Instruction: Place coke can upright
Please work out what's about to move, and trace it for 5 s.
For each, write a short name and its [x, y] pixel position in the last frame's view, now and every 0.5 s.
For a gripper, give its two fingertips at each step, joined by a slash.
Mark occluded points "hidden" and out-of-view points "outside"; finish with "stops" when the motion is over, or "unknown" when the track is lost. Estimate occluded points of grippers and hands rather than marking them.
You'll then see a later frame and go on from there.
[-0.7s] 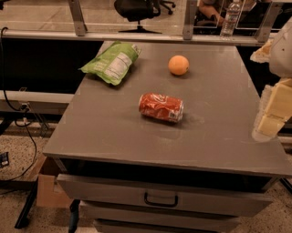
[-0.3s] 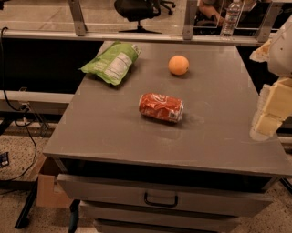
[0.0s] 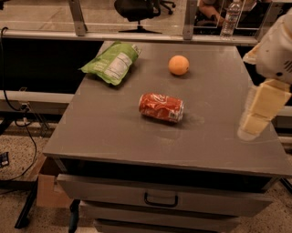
red coke can: [162, 108] [162, 108] [162, 108] [162, 108] [162, 108] [162, 106] [164, 99] [167, 88] [172, 73] [180, 74] [183, 75]
robot gripper: [245, 137]/[245, 59] [212, 138]/[222, 69] [189, 135]/[203, 76] [172, 131]/[185, 80] [155, 127]/[167, 85] [154, 124]/[164, 92] [156, 114]/[165, 88] [159, 101]/[169, 76] [162, 87]/[172, 61] [170, 88]/[181, 60] [172, 89]/[184, 61]

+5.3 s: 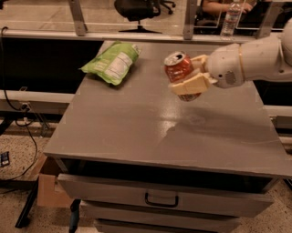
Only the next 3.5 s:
red coke can: [183, 76] [185, 78] [185, 83] [187, 87] [188, 89] [189, 91] stops
robot gripper: [171, 89]/[185, 62] [173, 89]/[188, 66] [174, 92]/[189, 71] [175, 96]/[190, 77] [176, 99]/[191, 80] [177, 102]/[192, 84] [192, 108]/[205, 78] [207, 112]/[218, 71]

